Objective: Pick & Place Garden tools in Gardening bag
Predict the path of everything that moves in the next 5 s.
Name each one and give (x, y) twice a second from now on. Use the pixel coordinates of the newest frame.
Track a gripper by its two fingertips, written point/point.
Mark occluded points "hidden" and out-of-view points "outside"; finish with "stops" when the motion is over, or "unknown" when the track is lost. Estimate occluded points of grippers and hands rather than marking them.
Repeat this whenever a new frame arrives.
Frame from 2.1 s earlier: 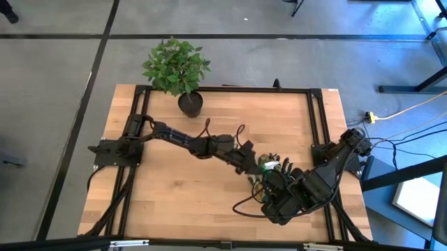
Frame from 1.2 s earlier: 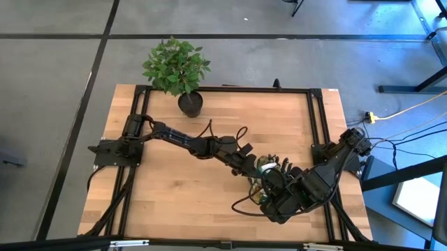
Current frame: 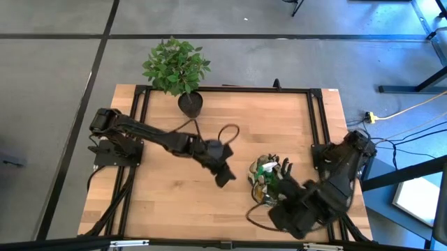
robot's left gripper: (236, 179)/(236, 179) (234, 182)/(234, 182) (250, 182)/(250, 182) (256, 169)/(256, 169) (256, 162)/(256, 162) (246, 158)/(246, 158) (240, 166)/(240, 166) (247, 164)/(247, 164) (253, 153)/(253, 153) (254, 143)/(254, 143) (254, 141)/(254, 141)
robot's right gripper: (281, 207)/(284, 204) (314, 209)/(314, 209) (310, 194)/(310, 194) (285, 191)/(285, 191) (276, 193)/(276, 193) (288, 201)/(288, 201) (303, 181)/(303, 181) (306, 162)/(306, 162) (310, 145)/(310, 145) (300, 158)/(300, 158) (294, 147)/(294, 147)

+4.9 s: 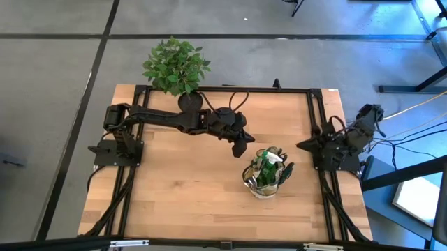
robot's left gripper: (254, 141)/(255, 141) (254, 143)/(254, 143) (254, 143)/(254, 143) (254, 143)/(254, 143) (254, 144)/(254, 144) (254, 145)/(254, 145) (255, 142)/(255, 142) (240, 136)/(240, 136) (197, 133)/(197, 133) (182, 137)/(182, 137) (179, 134)/(179, 134)
robot's right gripper: (297, 145)/(297, 145) (286, 154)/(286, 154) (284, 149)/(284, 149) (282, 145)/(282, 145) (281, 141)/(281, 141) (280, 137)/(280, 137) stops

